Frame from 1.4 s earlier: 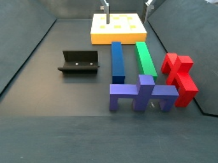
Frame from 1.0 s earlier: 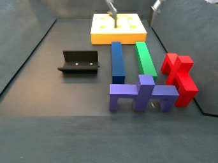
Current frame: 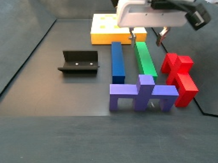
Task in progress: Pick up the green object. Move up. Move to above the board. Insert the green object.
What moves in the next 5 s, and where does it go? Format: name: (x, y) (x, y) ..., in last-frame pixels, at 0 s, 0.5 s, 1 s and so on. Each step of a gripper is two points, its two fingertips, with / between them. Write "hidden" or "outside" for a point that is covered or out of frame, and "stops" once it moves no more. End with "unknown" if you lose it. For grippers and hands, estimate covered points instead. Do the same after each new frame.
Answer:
green bar block: (145, 61) (145, 61) (145, 61) (145, 61) (145, 61) (145, 61) (146, 60) (146, 60) (148, 54) (160, 18) hidden
gripper: (133, 45)/(157, 44) (130, 53)/(153, 52) (130, 60)/(152, 59) (131, 61)/(154, 60) (132, 60)/(154, 59) (138, 60)/(148, 59) (138, 57)/(149, 57) (138, 57)/(149, 56) (141, 51)/(152, 50) (148, 19)/(161, 19) outside

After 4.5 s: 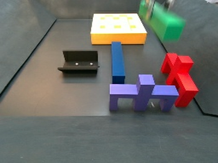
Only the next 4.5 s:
green bar block: (160, 18) hidden hidden hidden hidden hidden hidden (128, 9) (128, 12) (128, 17)
gripper: (148, 19)/(161, 19) outside outside outside outside outside outside (122, 5)/(130, 5) (122, 10)/(130, 10) (123, 15)/(131, 15)

